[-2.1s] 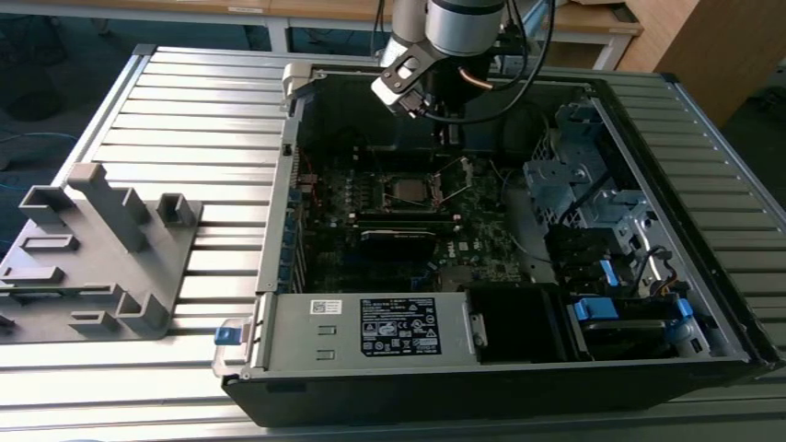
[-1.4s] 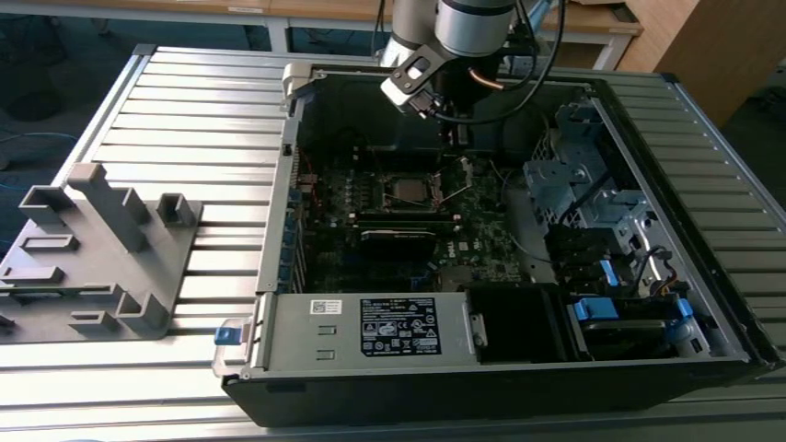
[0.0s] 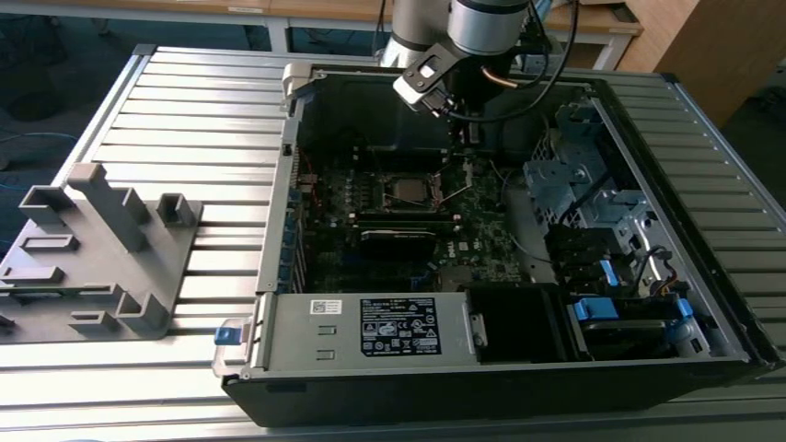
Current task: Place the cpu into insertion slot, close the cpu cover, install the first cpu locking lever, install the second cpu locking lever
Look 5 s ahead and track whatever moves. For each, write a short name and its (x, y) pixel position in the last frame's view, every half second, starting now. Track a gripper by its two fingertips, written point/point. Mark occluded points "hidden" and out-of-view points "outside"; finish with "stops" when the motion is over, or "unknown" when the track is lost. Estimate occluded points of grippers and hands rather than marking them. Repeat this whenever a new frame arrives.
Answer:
gripper: (456, 163)/(456, 163) (465, 163)/(465, 163) (472, 163)/(472, 163) (479, 163)/(479, 163) (485, 163)/(485, 162) (484, 165)/(484, 165) stops

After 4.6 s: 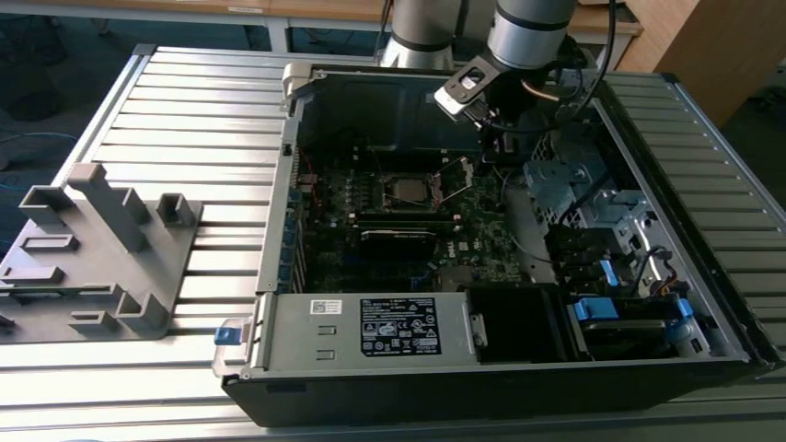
metal CPU socket cover: (453, 180) (453, 180) (453, 180) (453, 180) (453, 180) (453, 180) (453, 180) (450, 178) (445, 176) (434, 175) (421, 178)
gripper: (483, 169)/(483, 168) (483, 170)/(483, 170) (482, 171)/(482, 171) (482, 173)/(482, 173) (482, 173)/(482, 173) (482, 173)/(482, 173) (482, 173)/(482, 173) (478, 173)/(478, 173) (464, 173)/(464, 173) (452, 174)/(452, 174) (443, 174)/(443, 174)

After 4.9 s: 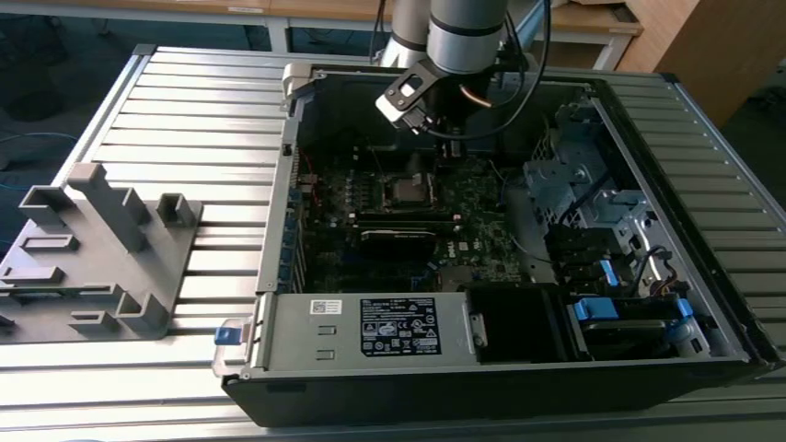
metal CPU socket cover: (422, 177) (414, 185) (409, 190) stops
gripper: (444, 174)/(444, 174) (443, 174)/(443, 174) (442, 174)/(442, 174) (437, 176)/(437, 175) (437, 176)/(437, 175) (434, 176)/(434, 176) (428, 178)/(428, 178) (424, 179)/(424, 179) (420, 181)/(420, 181) stops

